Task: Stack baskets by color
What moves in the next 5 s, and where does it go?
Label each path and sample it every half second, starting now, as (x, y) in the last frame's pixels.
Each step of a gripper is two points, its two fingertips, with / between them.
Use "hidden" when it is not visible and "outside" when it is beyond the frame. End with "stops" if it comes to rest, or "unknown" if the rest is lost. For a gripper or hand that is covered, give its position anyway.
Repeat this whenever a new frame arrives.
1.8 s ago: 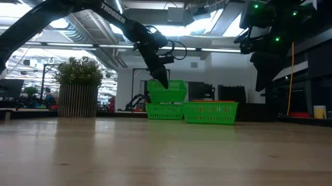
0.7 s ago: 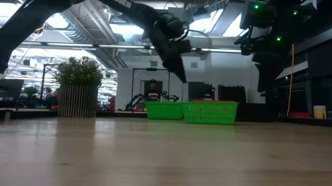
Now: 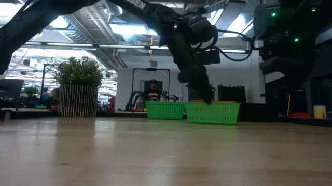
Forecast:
green plastic basket: (212, 113) (213, 112) (196, 83) (169, 63) (162, 83) (164, 93) (165, 96) (165, 96) (165, 96) (165, 106) (164, 108)
robot's left gripper: (209, 100)/(208, 101) (206, 104)/(206, 105) (189, 79)/(189, 79) (163, 58)/(163, 58) (158, 76)/(158, 76) (161, 88)/(161, 88) (161, 88)/(161, 89) (166, 82)/(166, 83) (170, 75)/(171, 76) (167, 91)/(167, 91) (167, 62)/(167, 62)
robot's right gripper: (288, 94)/(293, 91) (287, 93)/(291, 90) (287, 93)/(290, 90) (282, 93)/(287, 90) (282, 93)/(286, 90) (281, 93)/(285, 90) (281, 93)/(285, 90) (281, 93)/(285, 90) (280, 93)/(285, 90) (279, 93)/(284, 90) (277, 94)/(281, 91)

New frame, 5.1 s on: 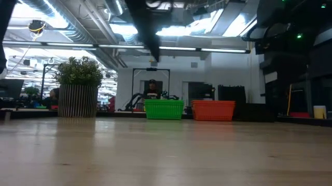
robot's left gripper: (157, 61)/(157, 61) (110, 65)/(110, 65) (104, 60)/(104, 60) (101, 56)/(101, 56) (100, 55)/(100, 55) (100, 56)/(99, 55) (100, 56)/(99, 55) (100, 56)/(100, 55) (100, 56)/(99, 55) (100, 56)/(99, 56) (98, 49)/(98, 49)
robot's right gripper: (273, 95)/(275, 93) (276, 79)/(276, 81) (280, 50)/(272, 56) (294, 13)/(280, 22) (328, 1)/(302, 11) (309, 17)/(289, 27) (272, 39)/(263, 45) (262, 42)/(257, 47) stops

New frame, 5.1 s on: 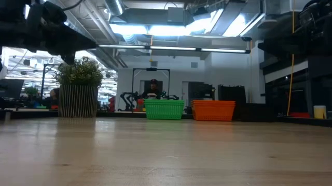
robot's left gripper: (96, 44)/(96, 44) (88, 56)/(88, 55) (87, 50)/(87, 49) stops

